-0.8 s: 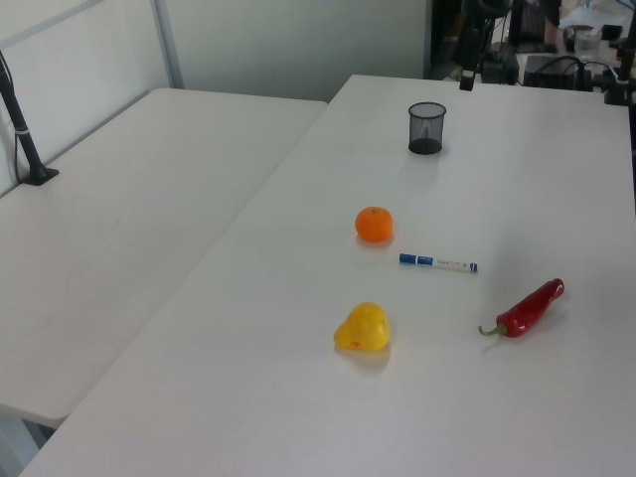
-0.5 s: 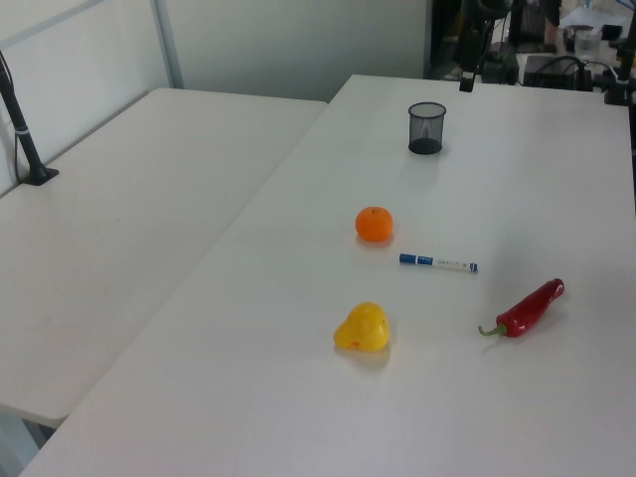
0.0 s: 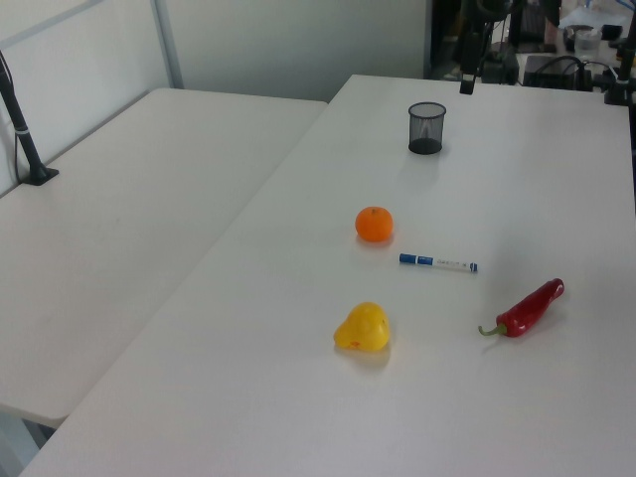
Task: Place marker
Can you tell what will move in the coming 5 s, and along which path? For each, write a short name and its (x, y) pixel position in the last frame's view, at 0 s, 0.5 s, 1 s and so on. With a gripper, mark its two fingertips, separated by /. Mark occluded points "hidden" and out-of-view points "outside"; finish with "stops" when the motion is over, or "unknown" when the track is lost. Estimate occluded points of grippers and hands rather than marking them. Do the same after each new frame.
blue and white marker: (438, 263) (438, 263) (438, 263) (438, 263) (438, 263) (439, 262) (440, 257) (445, 237) (464, 172) (481, 108) (479, 63)
gripper: (474, 77)/(465, 93) (468, 128)/(465, 148) (452, 183)/(449, 206) (438, 223)/(432, 248) (435, 240)/(431, 264) (435, 250)/(432, 264) (434, 257)/(433, 262) (439, 241)/(438, 246) (455, 172)/(453, 176) (479, 103)/(477, 106) (472, 62)/(470, 64)

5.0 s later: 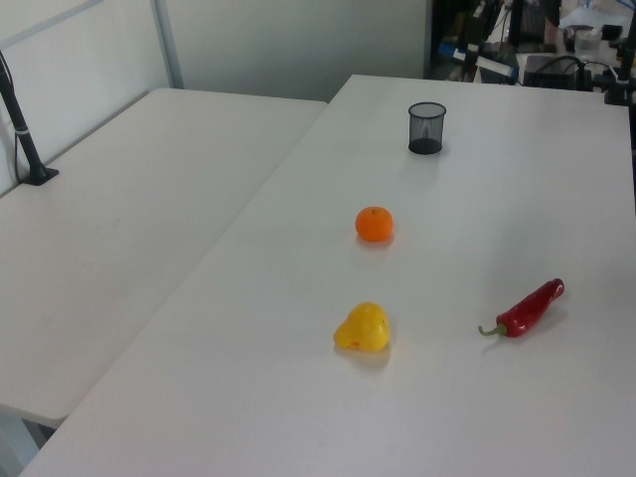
blue and white marker: (479, 62) (446, 45) (429, 57) (417, 73) (419, 90) (423, 103) (425, 122) stops
gripper: (471, 61)/(469, 63) (443, 44)/(440, 46) (423, 50)/(419, 53) (413, 70)/(409, 72) (417, 90)/(413, 93) (421, 91)/(415, 96) (432, 84)/(410, 98) (432, 75)/(409, 89) (459, 36)/(436, 47) (493, 21)/(468, 28) (485, 47)/(465, 57)

